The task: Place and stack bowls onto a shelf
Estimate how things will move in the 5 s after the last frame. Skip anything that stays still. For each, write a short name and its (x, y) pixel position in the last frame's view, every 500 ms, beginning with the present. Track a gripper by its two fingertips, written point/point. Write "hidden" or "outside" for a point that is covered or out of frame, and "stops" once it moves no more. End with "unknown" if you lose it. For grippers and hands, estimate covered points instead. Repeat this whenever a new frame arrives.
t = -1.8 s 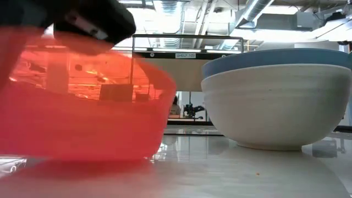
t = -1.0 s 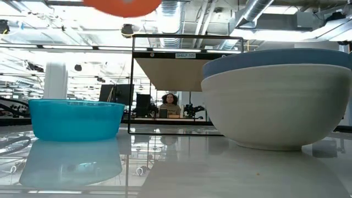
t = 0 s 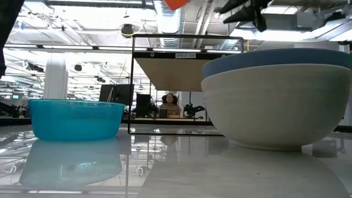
red translucent bowl: (175, 1) (193, 37) hidden hidden hidden hidden hidden hidden hidden hidden hidden
robot's left gripper: outside (195, 37)/(195, 37) (194, 67)/(194, 67) (189, 63)/(189, 63) (186, 63)/(186, 63) (185, 63)/(185, 62) (180, 46)/(179, 46) (158, 54)/(158, 54) (165, 71)/(165, 71) (171, 74)/(171, 74) (175, 73)/(175, 73)
robot's right gripper: (222, 16)/(226, 24) (223, 27)/(228, 34) (227, 34)/(232, 40) (228, 36)/(232, 42) (228, 38)/(233, 43) (228, 37)/(233, 43) (228, 37)/(233, 43) (228, 37)/(233, 43) (228, 38)/(233, 43) stops

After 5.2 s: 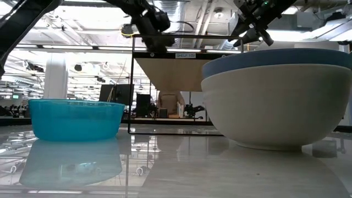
teal translucent bowl: (76, 119) (76, 119) (76, 119) (76, 119) (76, 119) (56, 119) (37, 104) (58, 36) (130, 4) (158, 13) (178, 27)
robot's left gripper: (167, 69)/(167, 69) (143, 26)/(143, 26) (113, 42)/(113, 29) (82, 85)/(85, 73) (74, 102)/(77, 94) (74, 111)/(75, 106) (46, 121)/(46, 121) (50, 55)/(50, 55) (120, 18)/(120, 18) (149, 24)/(149, 24) (167, 42)/(167, 42)
robot's right gripper: (230, 40)/(235, 45) (231, 42)/(236, 47) (234, 46)/(239, 50) (234, 47)/(239, 50) (235, 48)/(240, 52) (235, 49)/(240, 53) (236, 49)/(241, 53) (236, 49)/(241, 53) (235, 48)/(239, 52) stops

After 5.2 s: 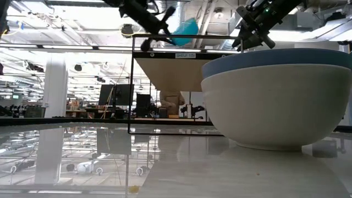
teal translucent bowl: (185, 32) (190, 45) (192, 52) (193, 56) (193, 57) hidden hidden hidden hidden hidden hidden
robot's left gripper: (176, 43)/(176, 43) (180, 51)/(180, 51) (183, 63)/(183, 63) (181, 65)/(181, 65) (181, 64)/(183, 63) (183, 60)/(189, 57) (186, 15)/(189, 8) outside (154, 1)/outside outside outside
robot's right gripper: (233, 46)/(238, 50) (234, 46)/(238, 50) (234, 47)/(239, 51) (234, 47)/(239, 51) (234, 47)/(239, 51) (234, 47)/(239, 51) (254, 61)/(259, 65) (272, 58)/(278, 63) (275, 56)/(282, 64) (285, 70)/(289, 77) (287, 69)/(291, 76)

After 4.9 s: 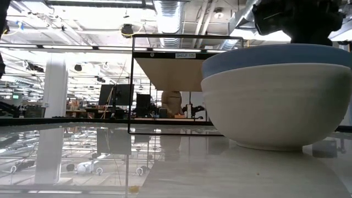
large blue bowl: (278, 87) (278, 87) (278, 87) (278, 87) (282, 75) (288, 61) (293, 46) hidden hidden (221, 2) (205, 1)
large white bowl: (277, 105) (277, 105) (277, 105) (277, 105) (281, 103) (286, 99) (292, 96) (300, 102) (307, 109) stops
robot's right gripper: (292, 74)/(295, 80) (258, 73)/(261, 78) (255, 71)/(257, 77) (258, 73)/(259, 80) (262, 86)/(262, 89) (274, 85)/(274, 85) (278, 57)/(278, 57) (278, 19)/(277, 19) outside (224, 13)/(225, 14) (213, 5)/(213, 6)

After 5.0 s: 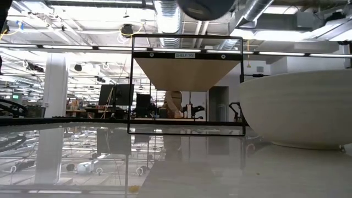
large blue bowl: (205, 1) (215, 1) (212, 0) (210, 0) (211, 0) (207, 0) (196, 2) (189, 9) (183, 17) (177, 24) (175, 28)
robot's left gripper: outside outside outside outside outside outside outside (169, 6)/(169, 6) (144, 47)/(144, 47) (148, 40)/(148, 40) (148, 39)/(148, 39)
robot's right gripper: (213, 5)/(213, 6) (214, 6)/(214, 7) outside outside outside outside outside outside outside outside outside

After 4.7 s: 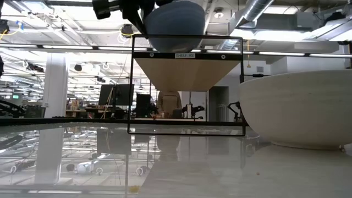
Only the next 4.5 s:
large blue bowl: (175, 27) (174, 29) (177, 44) (180, 44) (187, 44) stops
large white bowl: (307, 108) (307, 108) (307, 108) (307, 108) (307, 108) (307, 108) (307, 108) (309, 109) (315, 103) (314, 46)
robot's left gripper: (148, 38)/(148, 38) (147, 40)/(147, 40) (151, 54)/(151, 54) (156, 49)/(152, 50) (166, 16)/(154, 22) outside outside outside outside outside
robot's right gripper: outside outside outside outside outside (272, 27)/(277, 37) (291, 74)/(298, 83) (300, 94)/(306, 102) (311, 116)/(311, 116) (314, 65)/(314, 65)

